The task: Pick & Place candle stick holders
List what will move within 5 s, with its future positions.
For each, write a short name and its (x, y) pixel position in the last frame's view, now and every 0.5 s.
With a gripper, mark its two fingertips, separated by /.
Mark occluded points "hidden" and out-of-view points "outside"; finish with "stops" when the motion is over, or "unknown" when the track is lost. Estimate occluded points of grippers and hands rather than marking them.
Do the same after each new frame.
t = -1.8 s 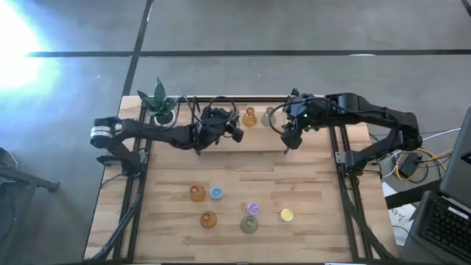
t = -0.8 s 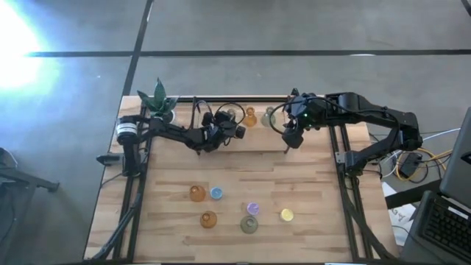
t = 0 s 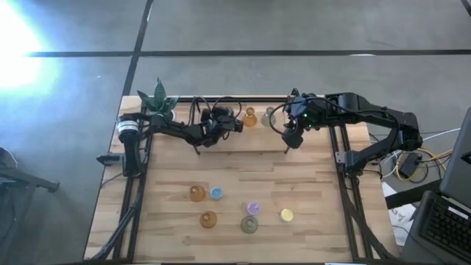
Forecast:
robot's left gripper: (227, 110)/(233, 111) (228, 111)/(234, 113) (229, 111)/(234, 113) (228, 112)/(236, 114) (228, 111)/(237, 115) (227, 109)/(236, 112) (228, 103)/(238, 107) (227, 92)/(236, 98) (221, 124)/(223, 130) (191, 173)/(191, 173) (184, 170)/(185, 175)
robot's right gripper: (284, 125)/(288, 120) (284, 125)/(288, 120) (284, 126)/(288, 120) (285, 126)/(288, 120) (285, 126)/(288, 120) (285, 128)/(288, 122) (285, 129)/(288, 123) (285, 129)/(288, 123) (282, 127)/(285, 122) (273, 128)/(276, 123) (269, 128)/(271, 125)

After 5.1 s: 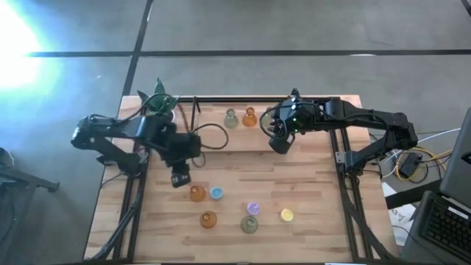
amber glass candle holder: (197, 194) (197, 194) (197, 194) (196, 194) (194, 194) (194, 193) (203, 163) (216, 123) (215, 112) (212, 116) (210, 124)
robot's left gripper: (187, 168)/(188, 174) (188, 169)/(190, 178) (193, 179)/(195, 187) (192, 181)/(195, 188) (192, 184)/(193, 188) (189, 186)/(189, 187) (197, 156)/(197, 157) (210, 112)/(210, 113) (209, 102)/(209, 103) (209, 108)/(209, 109) (207, 117)/(207, 118)
robot's right gripper: (268, 129)/(270, 126) (272, 132)/(273, 127) (278, 130)/(279, 127) (281, 130)/(283, 126) stops

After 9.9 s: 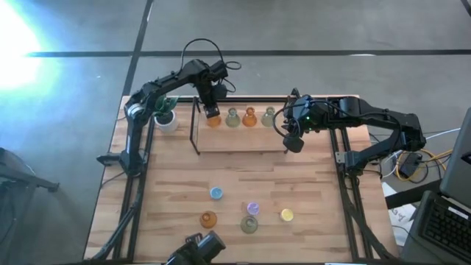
robot's left gripper: (211, 109)/(212, 111) (212, 106)/(213, 109) (206, 104)/(207, 106) (217, 97)/(217, 100) (203, 144)/(203, 145) (193, 158)/(193, 158) (190, 170)/(190, 170) (190, 177)/(190, 177) (187, 176)/(187, 177) (183, 171)/(183, 171) (181, 166)/(181, 166)
robot's right gripper: (282, 127)/(284, 124) (282, 127)/(284, 123) (282, 127)/(284, 124) (283, 127)/(284, 123) (286, 139)/(287, 137) (296, 179)/(297, 176) (296, 209)/(297, 206) (292, 226)/(295, 217) (281, 226)/(287, 214) (278, 221)/(286, 212) (280, 218)/(290, 210)

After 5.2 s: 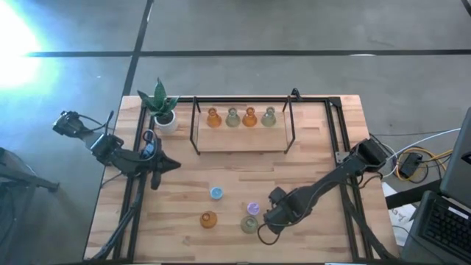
robot's right gripper: (280, 218)/(290, 209) (280, 217)/(294, 207) (277, 220)/(292, 210) (274, 223)/(287, 212) (283, 226)/(294, 213) (280, 225)/(291, 213) (282, 222)/(288, 214) (280, 223)/(286, 215) (273, 206)/(278, 198) (263, 170)/(267, 161) (254, 142)/(259, 135)

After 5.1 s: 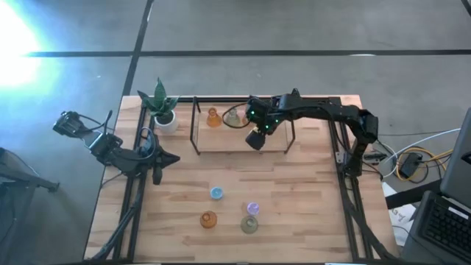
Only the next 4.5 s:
robot's right gripper: (253, 141)/(259, 134) (251, 141)/(258, 135) (251, 136)/(260, 133) (252, 136)/(261, 133) (253, 139)/(261, 136) (252, 139)/(263, 135) (252, 138)/(264, 134) (253, 129)/(266, 124) (253, 158)/(260, 146) (264, 210)/(265, 196)

